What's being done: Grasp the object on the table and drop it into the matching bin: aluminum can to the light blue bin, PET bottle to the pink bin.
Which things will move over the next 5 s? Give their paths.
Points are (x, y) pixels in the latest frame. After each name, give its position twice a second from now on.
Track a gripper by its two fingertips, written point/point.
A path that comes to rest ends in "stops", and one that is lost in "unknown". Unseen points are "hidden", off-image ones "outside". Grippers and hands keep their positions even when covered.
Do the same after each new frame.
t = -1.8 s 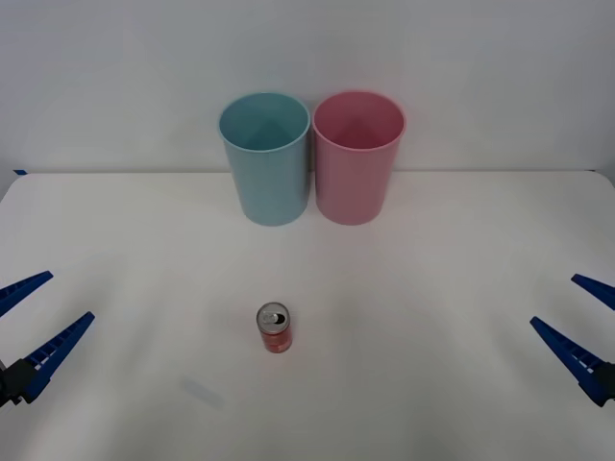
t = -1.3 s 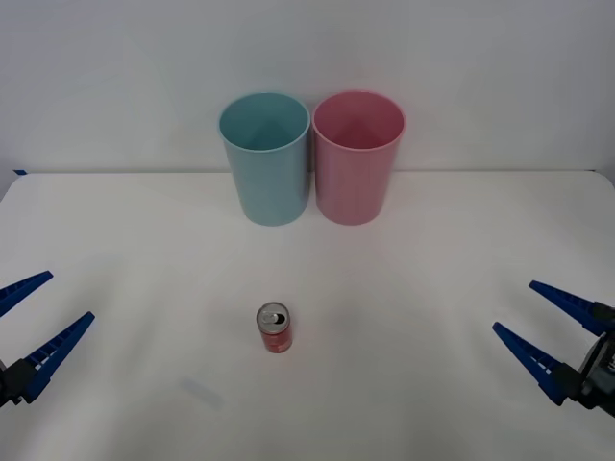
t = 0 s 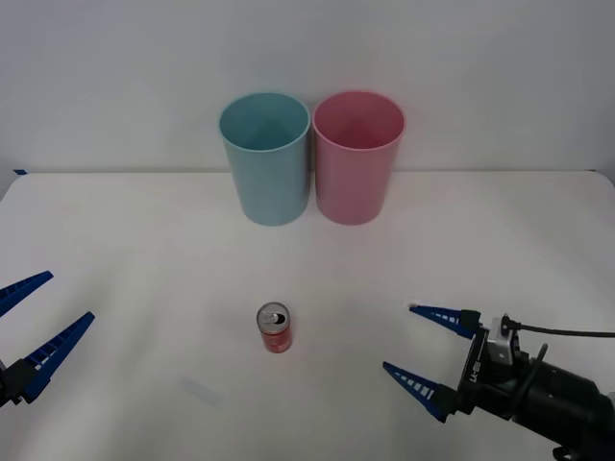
red aluminum soda can: (275, 327) (275, 327) (275, 327) (275, 327) (275, 327) (275, 327) (275, 327) (276, 326) (293, 314) (311, 301) (332, 249)
robot's right gripper: (390, 364)/(414, 313) (347, 363)/(373, 312) (314, 354)/(343, 304) (289, 354)/(318, 304) (263, 355)/(294, 303) (247, 355)/(277, 303) (245, 351)/(276, 300) (257, 330)/(266, 314) (269, 311)/(271, 307) (292, 294)/(295, 291) (320, 244)/(323, 241)

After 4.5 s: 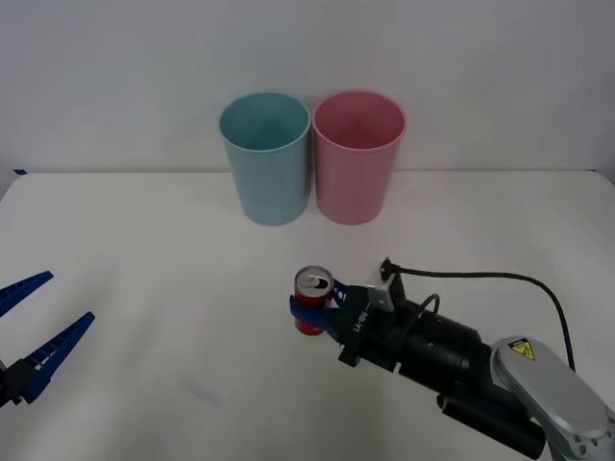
red aluminum soda can: (312, 301) (333, 245) (348, 187) (323, 119) (287, 81) (259, 60) (259, 69) hidden hidden hidden hidden
robot's right gripper: (294, 292)/(297, 288) (321, 241)/(324, 237) (330, 171)/(333, 168) (305, 105)/(308, 103) (269, 66)/(272, 64) (245, 47)/(249, 45) (241, 51)/(256, 45) (219, 61)/(270, 40) (234, 86)/(284, 56) (276, 153)/(321, 111) (345, 230)/(380, 177)

